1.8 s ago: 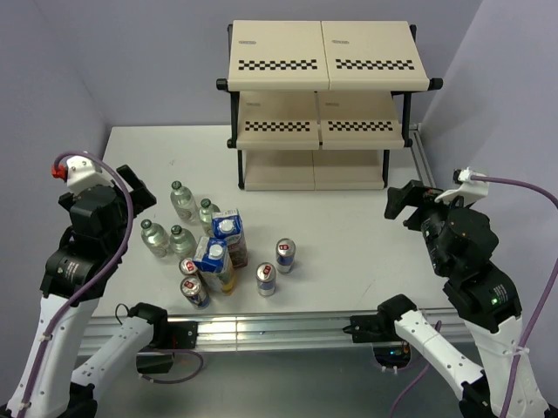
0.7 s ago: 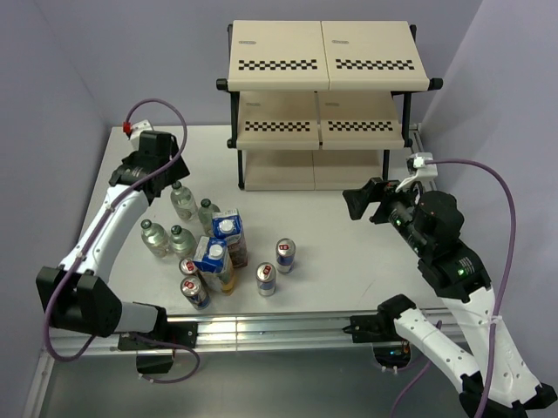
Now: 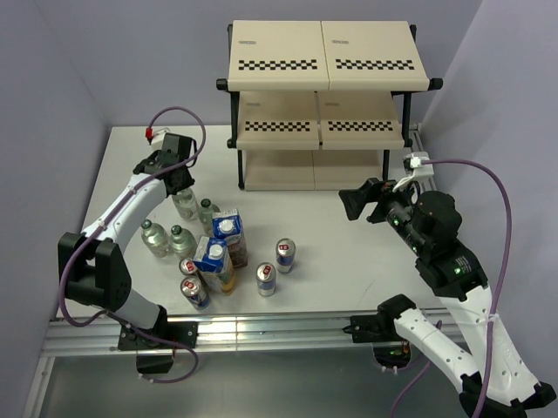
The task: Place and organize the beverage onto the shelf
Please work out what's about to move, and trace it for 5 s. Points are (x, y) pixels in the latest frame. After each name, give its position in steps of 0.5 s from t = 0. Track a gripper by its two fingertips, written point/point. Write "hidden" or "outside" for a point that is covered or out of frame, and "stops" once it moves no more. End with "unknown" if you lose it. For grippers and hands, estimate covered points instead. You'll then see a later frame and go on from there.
clear glass bottle with green cap: (185, 202) (178, 187) (196, 180) (215, 173) (228, 178) (238, 190) (241, 198) (254, 202) (292, 193) (341, 187) (356, 189)
robot's left gripper: (174, 186)/(183, 182) (167, 169)/(176, 166) (140, 125)/(151, 121) (188, 136)/(197, 138) (223, 134)/(226, 141) (243, 151)/(244, 159) (249, 160)/(250, 169) (249, 149)/(252, 177) (194, 106)/(224, 122) (158, 148)/(194, 151) (158, 152)/(194, 155)
robot's right gripper: (340, 189)/(370, 186) (322, 181)/(349, 174) (261, 176)/(277, 154) (228, 194)/(240, 165) (235, 202)/(246, 172) (231, 212)/(238, 183) (230, 218)/(233, 195) (239, 234)/(241, 209) (271, 200)/(289, 181) (332, 196)/(355, 192) (347, 190)/(368, 189)

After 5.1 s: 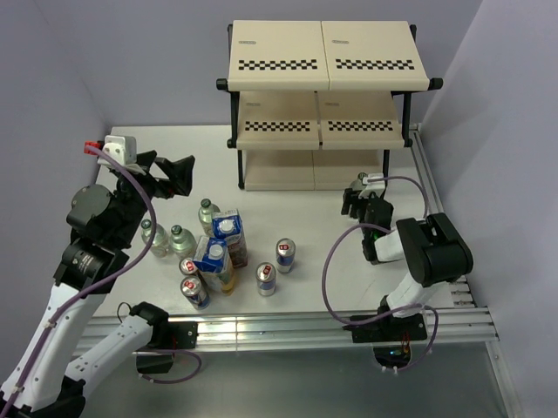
clear glass bottle with green cap: (357, 190) (362, 179) (365, 169) (368, 162) (371, 157) (372, 154) stops
robot's right gripper: (346, 193)/(367, 192) (349, 184)/(370, 183) (352, 167)/(372, 167) (352, 159)/(372, 158) (358, 154)/(379, 154) (361, 150)/(381, 151) (359, 151)/(379, 150) (358, 151)/(378, 150) (357, 152)/(378, 150) (359, 151)/(379, 150) (363, 148)/(383, 149)

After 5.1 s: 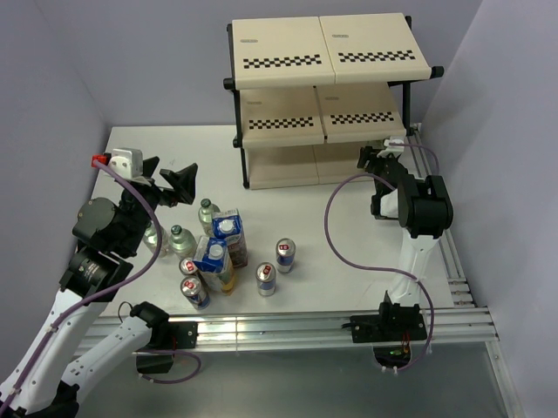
clear glass bottle with green cap: (156, 239) (156, 239) (156, 239) (156, 239) (156, 239) (156, 239) (156, 239) (156, 235) (146, 210) (169, 177) (216, 185)
robot's left gripper: (159, 157)/(195, 163) (159, 157)/(195, 163) (158, 157)/(195, 163) (158, 157)/(194, 162) (140, 154)/(176, 142) (126, 212)/(153, 190) (136, 227)/(151, 212) (145, 224)/(148, 221) (120, 193)/(128, 188) (136, 139)/(145, 140) (204, 139)/(206, 146)
robot's right gripper: (363, 147)/(383, 148) (359, 149)/(383, 148) (358, 150)/(381, 148) (359, 160)/(385, 159) (367, 150)/(397, 152) (334, 155)/(365, 158) (328, 169)/(355, 170) (327, 172)/(353, 172) (308, 174)/(330, 168) (262, 178)/(273, 153) (252, 193)/(262, 165)

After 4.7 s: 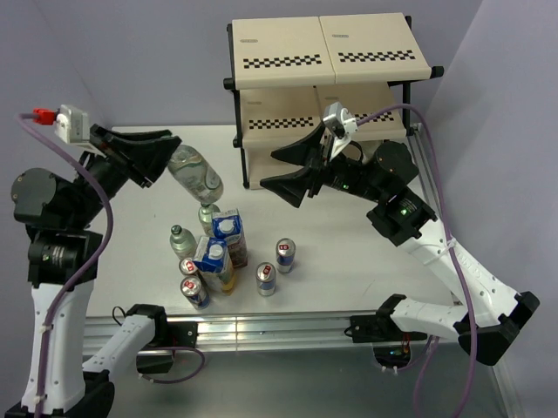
clear glass bottle with green cap: (194, 172) (236, 196) (242, 207) (244, 213) (300, 193) (349, 173) (348, 166) (344, 162) (334, 169) (323, 181) (314, 182)
robot's left gripper: (170, 132)/(177, 136) (235, 155)/(235, 164) (251, 170)/(249, 179) (254, 159)/(252, 186) (185, 102)/(216, 113) (123, 148)/(161, 141) (127, 157)/(164, 151) (127, 156)/(164, 150) (247, 149)/(265, 162) (304, 196)/(304, 221) (316, 204)/(313, 222)
robot's right gripper: (260, 180)/(271, 153) (240, 200)/(250, 172) (233, 230)/(238, 207) (233, 238)/(235, 213) (269, 203)/(286, 185) (331, 177)/(353, 173) (333, 165)/(353, 162) (331, 165)/(351, 162) (311, 167)/(328, 155) (303, 202)/(307, 186) (296, 201)/(300, 184)

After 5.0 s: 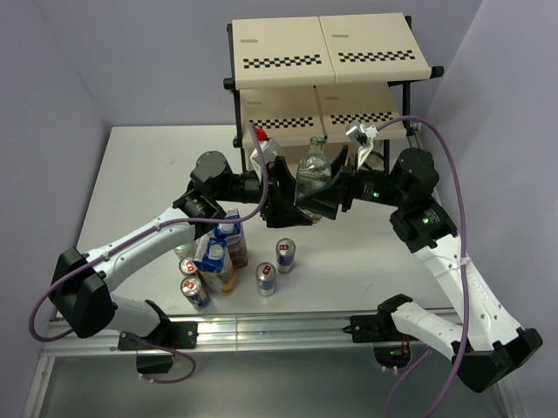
clear glass bottle with green cap: (313, 181) (312, 181) (315, 185) (315, 187) (317, 194) (318, 198) (332, 184) (346, 170) (356, 177) (350, 169) (347, 173)
robot's left gripper: (316, 204)/(313, 221) (316, 203)/(313, 221) (315, 204)/(313, 223) (314, 206)/(313, 225) (313, 209)/(313, 229) (312, 212)/(312, 231) (311, 206)/(313, 226) (295, 176)/(311, 197) (238, 156)/(268, 168) (184, 176)/(217, 189) (181, 182)/(215, 196)
robot's right gripper: (296, 200)/(300, 183) (295, 199)/(301, 181) (297, 202)/(303, 181) (297, 196)/(305, 175) (299, 192)/(309, 174) (302, 189)/(313, 173) (303, 184)/(315, 168) (334, 152)/(356, 144) (343, 162)/(366, 161) (339, 155)/(361, 152) (339, 158)/(359, 157)

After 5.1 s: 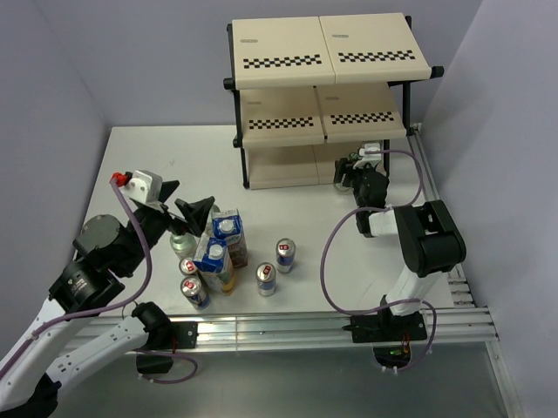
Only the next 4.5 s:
clear glass bottle with green cap: (346, 173) (345, 162) (344, 160) (344, 157) (343, 155) (342, 154) (341, 151) stops
robot's right gripper: (338, 159)/(358, 158) (337, 148)/(357, 146) (337, 146)/(356, 145) (337, 142)/(356, 141) (336, 139)/(356, 138) (335, 137)/(354, 136) stops

